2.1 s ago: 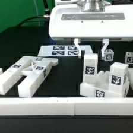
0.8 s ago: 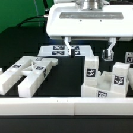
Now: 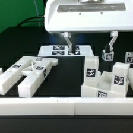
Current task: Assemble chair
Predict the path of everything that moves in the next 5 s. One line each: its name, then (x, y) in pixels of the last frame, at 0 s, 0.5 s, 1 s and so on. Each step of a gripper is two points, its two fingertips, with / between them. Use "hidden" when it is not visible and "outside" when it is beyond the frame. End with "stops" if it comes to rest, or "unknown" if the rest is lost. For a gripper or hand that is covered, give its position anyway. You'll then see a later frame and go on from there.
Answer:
white chair leg: (91, 72) (91, 72) (91, 72) (89, 71) (88, 71) (91, 71) (93, 71) (94, 71) stops
white chair seat with attached leg: (107, 85) (107, 85) (107, 85) (106, 84) (106, 84) (109, 84) stops
gripper: (76, 53)/(105, 52) (74, 55)/(103, 54) (74, 62)/(103, 61) (79, 63)/(96, 62) (82, 62)/(94, 63) (87, 61)/(97, 64) (89, 61)/(97, 65) (81, 61)/(106, 66) (80, 64)/(109, 64) (79, 65)/(107, 63) (80, 65)/(101, 63)

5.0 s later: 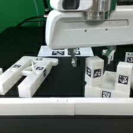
white chair leg: (94, 71) (92, 72) (91, 72) (92, 72) (93, 72) (93, 72) (93, 72) (93, 72) (93, 72) (91, 72) (90, 72)
white chair seat with attached leg: (110, 84) (107, 84) (106, 85) (107, 85) (108, 84) (108, 84) (108, 84) (108, 84) (108, 84) (106, 85) (105, 85)
gripper: (80, 65)/(101, 63) (85, 65)/(97, 64) (86, 64)/(98, 65) (90, 63)/(99, 66) (93, 63)/(100, 67) (85, 62)/(107, 69) (81, 64)/(108, 67) (79, 67)/(107, 66) (78, 68)/(103, 65) (85, 67)/(96, 66) (83, 66)/(96, 67)

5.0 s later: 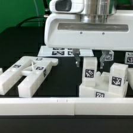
white chair leg: (90, 72) (90, 72) (92, 72) (99, 72) (101, 72) stops
white chair seat with attached leg: (105, 85) (106, 84) (108, 84) (113, 82) (115, 82) (115, 82) (115, 82) (116, 82) stops
gripper: (83, 66)/(96, 67) (85, 66)/(97, 69) (88, 66)/(96, 69) (101, 66)/(104, 70) (98, 63)/(108, 72) (93, 64)/(114, 71) (90, 65)/(118, 69) (88, 67)/(116, 68) (88, 68)/(113, 67) (95, 67)/(107, 68) (97, 66)/(108, 69)

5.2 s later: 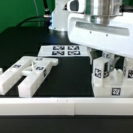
white chair leg: (102, 72) (102, 72) (102, 72) (102, 72) (102, 72) (102, 72) (101, 72) (97, 72) (92, 73) (92, 73) (93, 74)
white chair seat with attached leg: (116, 82) (116, 82) (116, 82) (116, 82) (116, 82) (116, 82) (115, 82) (112, 83) (108, 85) stops
gripper: (97, 66)/(107, 69) (98, 65)/(107, 70) (90, 64)/(115, 70) (87, 66)/(115, 69) (88, 68)/(115, 67) (92, 68)/(111, 67) (95, 67)/(108, 67) (92, 66)/(104, 68) (85, 65)/(102, 69) (84, 59)/(111, 63) (85, 62)/(111, 66)

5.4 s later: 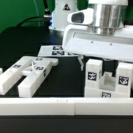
white chair leg: (94, 74) (94, 74) (94, 75) (89, 73) (89, 55) (85, 57) (79, 67) (81, 72) (82, 75) (81, 77) (78, 79)
white chair seat with attached leg: (109, 85) (109, 85) (110, 85) (105, 84) (105, 67) (101, 64) (96, 68) (97, 68) (97, 68) (95, 70) (94, 71)
gripper: (88, 70)/(113, 74) (84, 75)/(108, 80) (89, 79)/(104, 82) (92, 78)/(102, 80) (92, 58)/(102, 59) (87, 56)/(97, 58) (81, 54)/(91, 56) (81, 56)/(92, 56) (77, 54)/(87, 54) (77, 57)/(87, 56) (72, 58)/(90, 57)

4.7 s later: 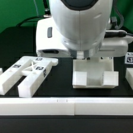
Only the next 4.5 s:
white chair leg: (80, 78) (77, 79) (79, 80) (79, 77) stops
white chair seat with attached leg: (94, 70) (94, 71) (94, 69) (90, 63) (88, 60) stops
gripper: (77, 58)/(86, 57) (69, 58)/(92, 58) (65, 55)/(90, 54) (58, 48)/(84, 48) (57, 48)/(83, 48) (53, 51)/(79, 51) (47, 57)/(73, 56) (31, 62)/(58, 63) (20, 68)/(45, 69) (18, 70)/(42, 72)

